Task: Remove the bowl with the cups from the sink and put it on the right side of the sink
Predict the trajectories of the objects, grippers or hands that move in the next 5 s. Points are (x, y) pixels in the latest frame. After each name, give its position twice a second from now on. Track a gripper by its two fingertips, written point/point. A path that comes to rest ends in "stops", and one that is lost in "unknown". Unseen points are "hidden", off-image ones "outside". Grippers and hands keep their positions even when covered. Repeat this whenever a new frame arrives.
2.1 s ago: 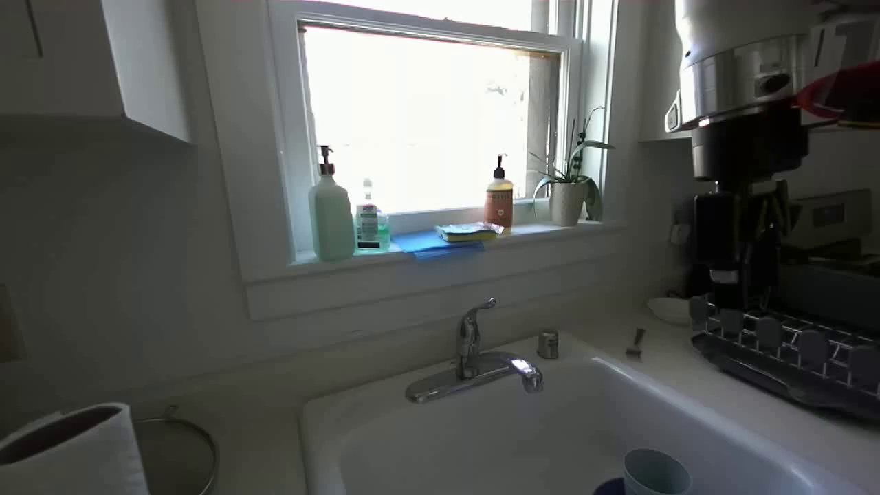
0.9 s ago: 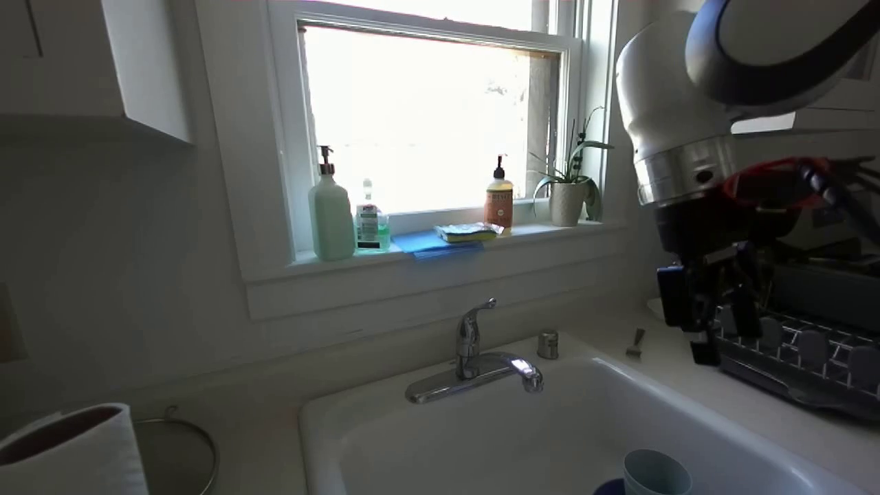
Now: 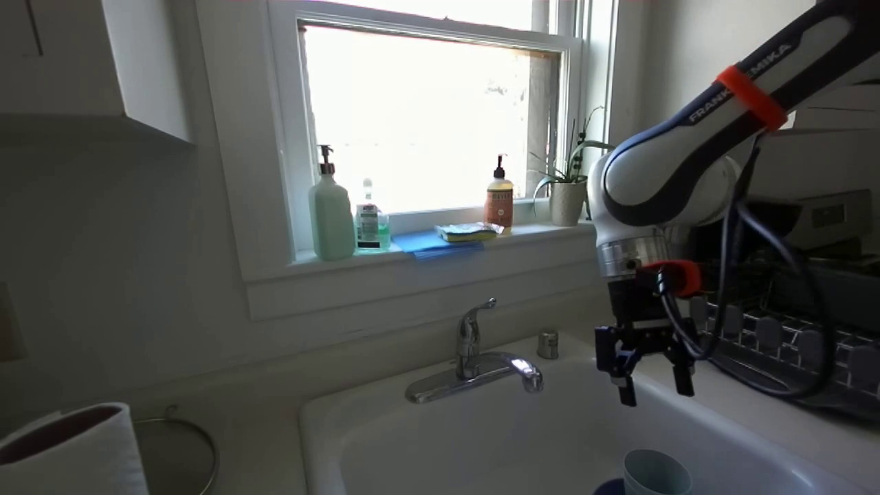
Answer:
gripper: (687, 395)/(634, 405) (670, 406)/(615, 410) (668, 421)/(613, 426) (653, 462)/(597, 466) (632, 462)/(581, 465) (620, 470)/(572, 473) (611, 482)/(564, 487) outside outside outside outside

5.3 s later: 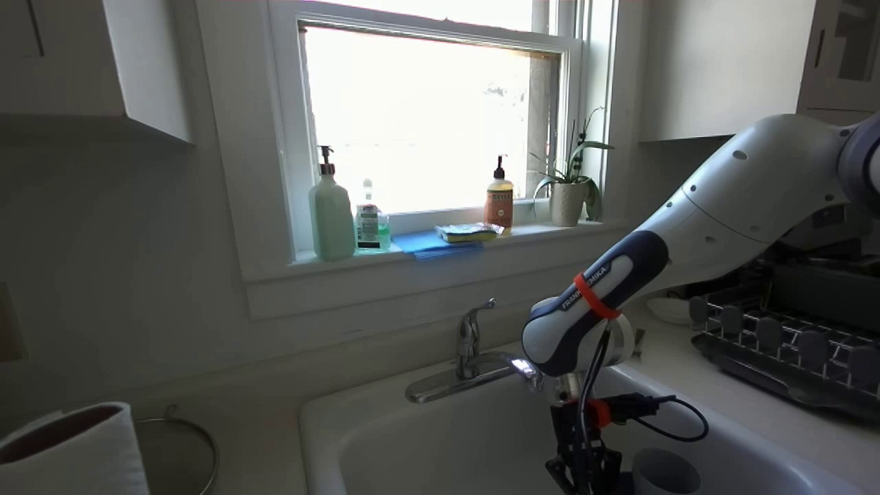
blue bowl: (650, 494) (648, 494) (647, 494) (645, 491) (644, 485) (643, 474) (645, 454) (661, 430) (670, 413) (677, 396) (685, 382)
stacked light blue cups: (661, 494) (654, 486) (647, 477) (645, 465) (644, 453) (642, 440) (641, 422) (653, 396) (661, 379) (672, 362) (683, 348)
gripper: outside outside outside outside outside (601, 489)/(599, 490) (600, 471)/(598, 472) (624, 445)/(622, 446) (630, 433)/(628, 435) (643, 409)/(641, 411) (653, 393)/(652, 394)

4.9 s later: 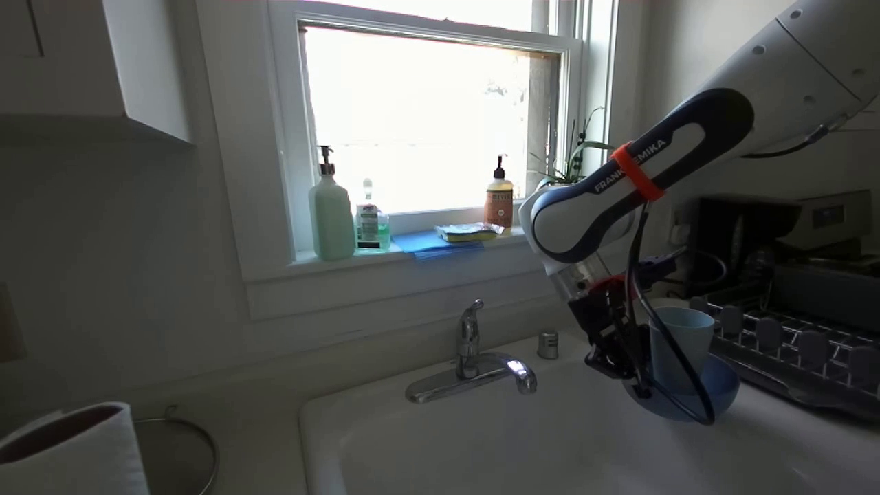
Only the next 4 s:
blue bowl: (682, 384) (695, 376) (708, 369) (721, 362) (721, 373) (719, 378) stops
stacked light blue cups: (679, 349) (695, 344) (710, 339) (725, 335) (724, 342) stops
gripper: (650, 395)/(648, 396) (666, 387)/(664, 388) (692, 352)/(691, 353) (696, 362)/(695, 363) (697, 382)/(695, 383) (696, 377)/(683, 385) (681, 352)/(654, 369) (667, 318)/(637, 334) (684, 263)/(652, 275)

